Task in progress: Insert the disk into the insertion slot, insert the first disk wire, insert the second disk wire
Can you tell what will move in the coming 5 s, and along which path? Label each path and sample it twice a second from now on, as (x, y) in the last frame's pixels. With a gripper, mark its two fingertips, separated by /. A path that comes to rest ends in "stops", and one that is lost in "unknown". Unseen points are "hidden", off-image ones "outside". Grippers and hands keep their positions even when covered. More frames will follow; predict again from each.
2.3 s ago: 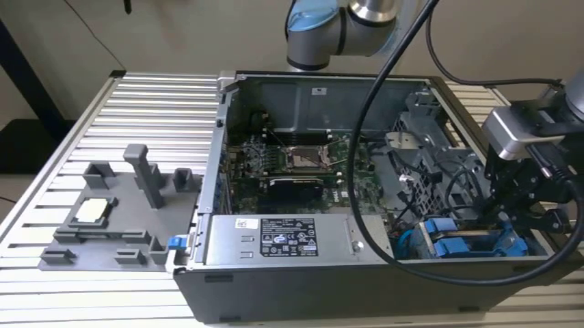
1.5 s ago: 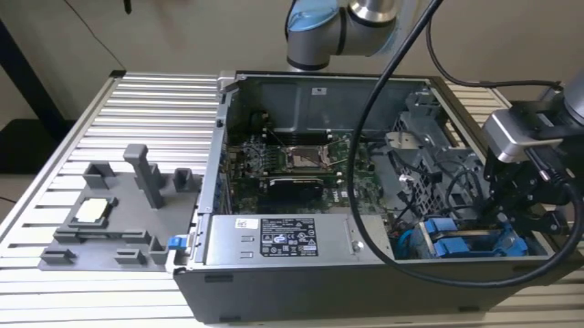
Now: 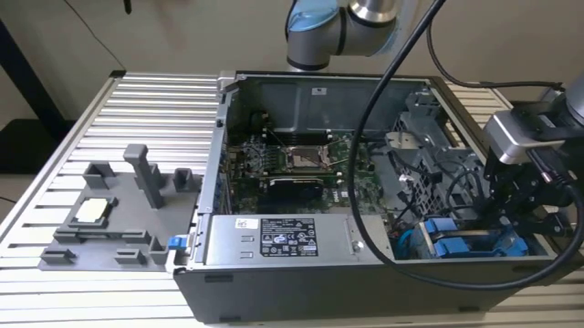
gripper: (485, 209)/(491, 221) (491, 202)/(499, 214) (499, 194)/(507, 206) (506, 186)/(514, 198) (506, 186)/(514, 198) (506, 185)/(514, 198) (501, 178)/(508, 190) (493, 168)/(500, 179) (488, 163)/(494, 174) (474, 163)/(480, 174) (458, 163)/(464, 174)

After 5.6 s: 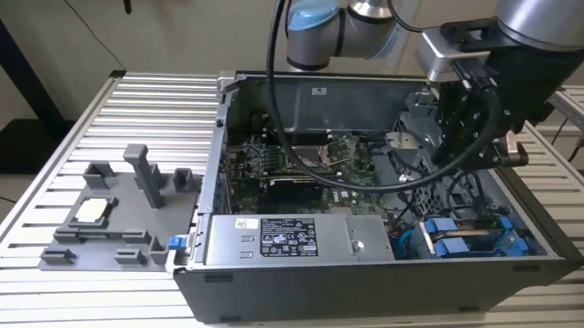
gripper: (438, 161)/(444, 172) (435, 162)/(440, 172) (432, 162)/(437, 172) (429, 162)/(435, 171) (430, 166)/(436, 175) (431, 168)/(437, 177) (429, 171)/(434, 180) stops

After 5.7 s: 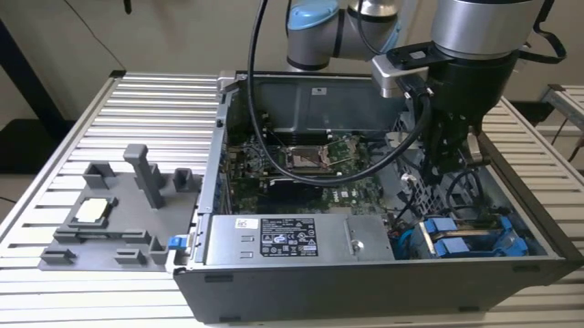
black disk wire with white tag: (409, 169) (410, 170) (413, 171) (418, 174) (423, 177) (427, 179) (430, 181) (434, 183) (437, 185) stops
gripper: (429, 176)/(431, 179) (429, 176)/(431, 179) (434, 181)/(436, 185) (441, 189)/(444, 193) (450, 197)/(452, 201) (453, 201)/(455, 204) (453, 201)/(456, 205) (457, 205)/(460, 209) (465, 212)/(468, 216) (463, 208)/(466, 213) (458, 199)/(461, 203)

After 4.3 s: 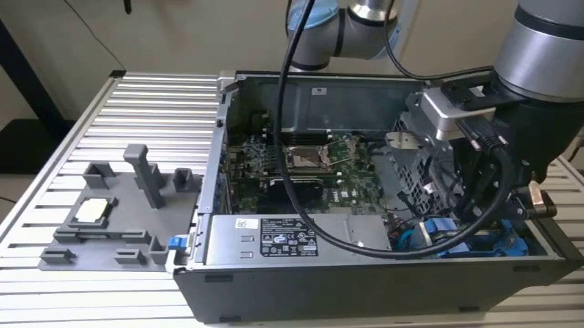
gripper: (465, 212)/(468, 216) (460, 202)/(463, 206) (456, 194)/(458, 198) (457, 196)/(459, 200) (460, 198)/(463, 202) (467, 203)/(469, 207) (469, 207)/(471, 212) stops

